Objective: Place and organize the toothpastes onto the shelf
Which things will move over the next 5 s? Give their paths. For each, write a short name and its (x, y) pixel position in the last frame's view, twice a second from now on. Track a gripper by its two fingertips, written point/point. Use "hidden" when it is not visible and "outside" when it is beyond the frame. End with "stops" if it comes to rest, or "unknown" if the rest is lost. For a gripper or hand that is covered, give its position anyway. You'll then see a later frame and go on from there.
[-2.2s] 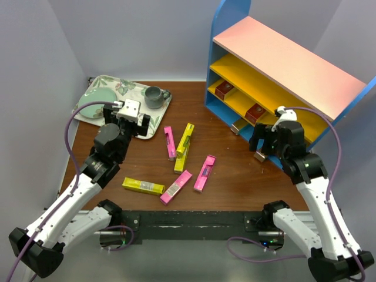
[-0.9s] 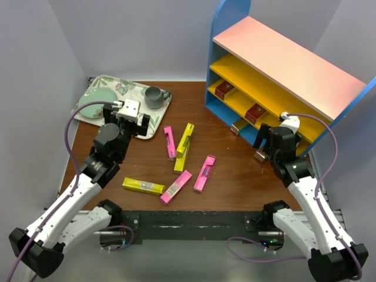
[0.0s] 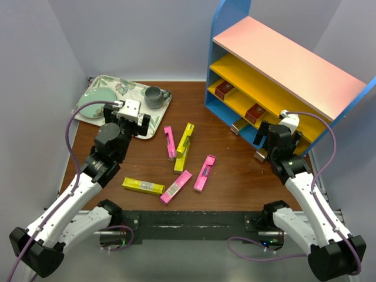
pink toothpaste box: (204, 173) (204, 173) (204, 173) (204, 173) (204, 173) (204, 173) (204, 172) (204, 161) (212, 127) hidden hidden
robot's right gripper: (262, 135)/(284, 141) (254, 135)/(276, 140) (223, 152)/(243, 153) (201, 178)/(221, 175) (193, 183)/(208, 182) (194, 184)/(206, 183) (197, 183)/(206, 182) (201, 173)/(210, 173) (209, 138)/(218, 138) (216, 96)/(225, 97) (220, 74)/(229, 75)

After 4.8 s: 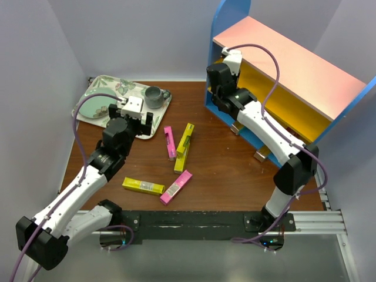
robot's right gripper: (221, 81)/(229, 83) (223, 70)/(231, 72) (229, 69)/(236, 72) (230, 70)/(238, 74) (228, 71)/(241, 78) (226, 70)/(239, 77) (223, 70)/(236, 77) (223, 72)/(237, 79) (214, 73)/(230, 77) (204, 79)/(220, 79) (204, 76)/(220, 75)

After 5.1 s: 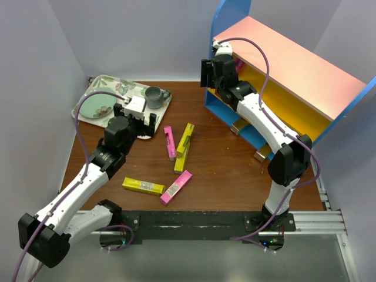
pink toothpaste box: (170, 143) (170, 143) (170, 143) (170, 143) (170, 143) (170, 143) hidden hidden hidden hidden (197, 122)
yellow toothpaste box: (185, 139) (185, 139) (185, 139) (185, 139) (185, 139) (185, 139) (189, 137) (196, 131) stops
robot's left gripper: (132, 111)/(154, 118) (132, 111)/(154, 118) (132, 111)/(154, 118) (133, 112)/(155, 119) (131, 114)/(153, 120) (111, 112)/(136, 112) stops
robot's right gripper: (205, 76)/(220, 76) (204, 73)/(220, 71) (201, 80)/(217, 76) (208, 123)/(223, 118) (181, 158)/(194, 148) (154, 164)/(166, 154) (163, 153)/(178, 147) (165, 154)/(176, 150) (167, 155)/(176, 152) (173, 155)/(180, 153) (190, 137)/(197, 137)

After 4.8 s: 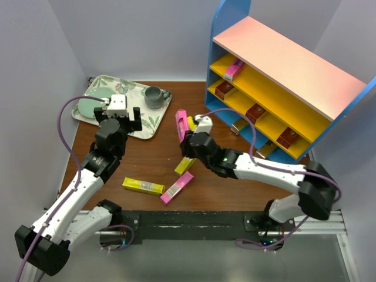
pink toothpaste box: (183, 129) (226, 106) (253, 100) (259, 95) (261, 92) (263, 92) (263, 93) (263, 93) (263, 93) (264, 92) hidden
robot's right gripper: (181, 144)/(188, 143) (218, 121)/(223, 123) (241, 110)/(246, 115) (248, 95)/(251, 101) (248, 97)/(250, 103) (250, 95)/(252, 105) (249, 92)/(253, 110) (242, 110)/(254, 124) (226, 124)/(245, 123) (223, 119)/(242, 113) (227, 112)/(248, 105)

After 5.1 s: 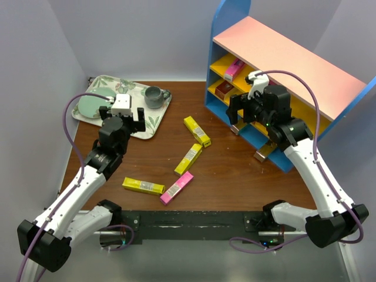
robot's left gripper: (116, 112)/(140, 113) (116, 112)/(140, 113) (116, 112)/(140, 113) (116, 112)/(140, 113) (116, 112)/(140, 113) (119, 112)/(142, 114) (138, 121)/(159, 126) (165, 150)/(182, 159) (171, 174)/(187, 185) (175, 180)/(188, 189) (180, 184)/(187, 191)
robot's right gripper: (228, 111)/(249, 104) (232, 107)/(255, 101) (235, 106)/(258, 100) (237, 105)/(259, 100) (238, 104)/(261, 99) (233, 107)/(255, 101) (234, 125)/(255, 118) (243, 136)/(264, 131) (245, 137)/(267, 133) (243, 138)/(265, 133) (233, 143)/(252, 136)

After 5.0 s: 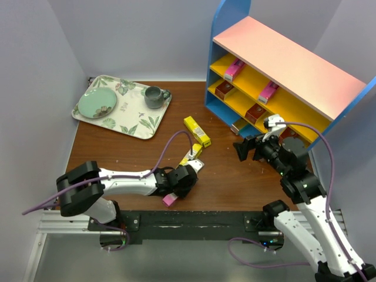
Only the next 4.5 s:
pink toothpaste box: (179, 190) (181, 190) (180, 184) (181, 185) (181, 185) (182, 185) (188, 182) (193, 164) (195, 151) (195, 145)
robot's left gripper: (180, 184)/(187, 190) (183, 183)/(189, 190) (182, 178)/(187, 184) (186, 181)/(188, 189) (186, 181)/(188, 189) (187, 181)/(189, 190) (185, 165)/(192, 182) (157, 144)/(175, 149) (162, 153)/(174, 149) (173, 147)/(181, 142)
robot's right gripper: (234, 143)/(253, 135) (219, 155)/(233, 144) (204, 174)/(210, 159) (194, 183)/(198, 167) (194, 186)/(196, 173) (194, 185)/(195, 177) (194, 182)/(195, 176) (200, 159)/(205, 156) (207, 150)/(211, 151) (209, 145)/(211, 147)

